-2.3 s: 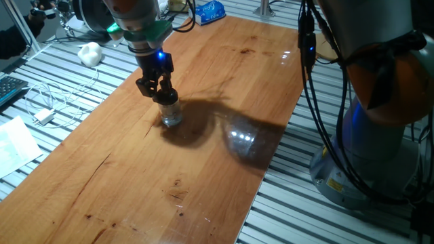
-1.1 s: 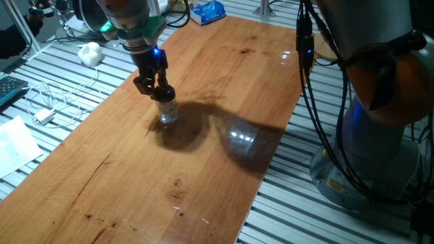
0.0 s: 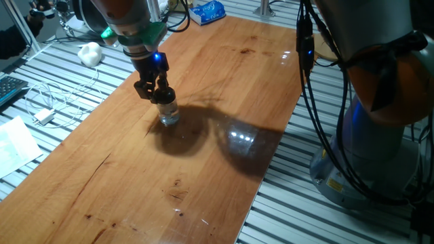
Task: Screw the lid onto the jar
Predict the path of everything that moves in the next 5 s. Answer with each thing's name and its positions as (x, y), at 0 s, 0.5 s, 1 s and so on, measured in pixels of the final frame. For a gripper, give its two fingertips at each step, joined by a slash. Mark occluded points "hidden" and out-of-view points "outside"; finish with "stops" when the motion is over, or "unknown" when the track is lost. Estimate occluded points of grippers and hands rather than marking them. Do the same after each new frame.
gripper: (154, 101)/(164, 85) (154, 99)/(163, 83) (154, 98)/(162, 81) (156, 95)/(161, 83) (157, 94)/(160, 87) (156, 91)/(159, 84) (153, 93)/(158, 78) (151, 94)/(154, 77) stops

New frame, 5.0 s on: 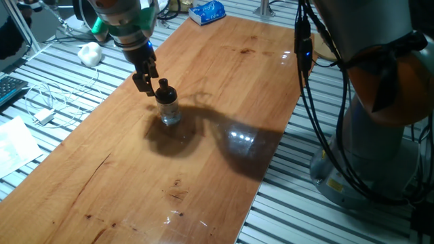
gripper: (151, 93)/(155, 77) (151, 93)/(155, 77) (158, 94)/(162, 78) (164, 95)/(167, 83) (164, 98)/(168, 82) (159, 93)/(164, 77) (162, 96)/(166, 80) (164, 98)/(168, 82) (165, 101)/(169, 85) stops

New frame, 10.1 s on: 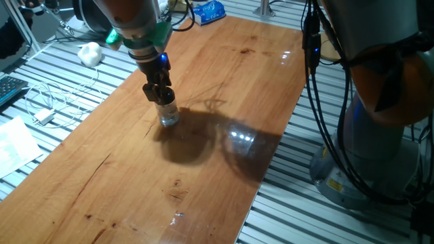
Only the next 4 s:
gripper: (161, 102)/(167, 85) (161, 101)/(166, 88) (161, 101)/(167, 88) (161, 100)/(169, 88) (161, 100)/(170, 88) (160, 100)/(170, 87) (155, 98)/(169, 81) (152, 89)/(163, 73) (150, 82)/(160, 66)

